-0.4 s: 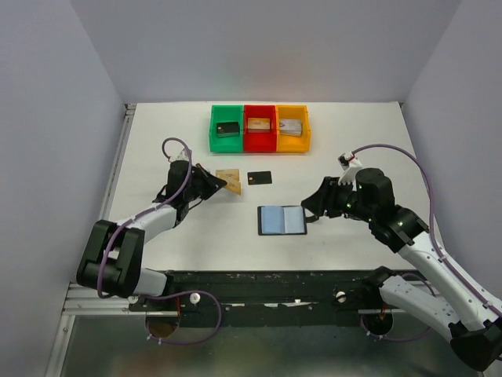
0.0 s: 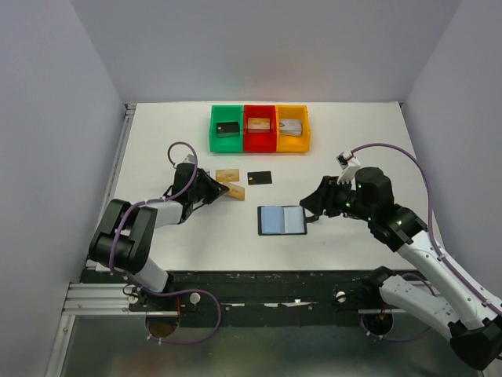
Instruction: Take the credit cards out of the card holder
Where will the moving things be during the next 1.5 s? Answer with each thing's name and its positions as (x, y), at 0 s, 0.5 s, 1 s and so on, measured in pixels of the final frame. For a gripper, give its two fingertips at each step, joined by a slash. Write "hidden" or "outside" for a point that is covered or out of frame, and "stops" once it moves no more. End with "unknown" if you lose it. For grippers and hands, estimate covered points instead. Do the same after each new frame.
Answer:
robot's left gripper: (228, 188)/(228, 188) (226, 188)/(226, 188) (222, 195)/(227, 188) (210, 198)/(222, 187)

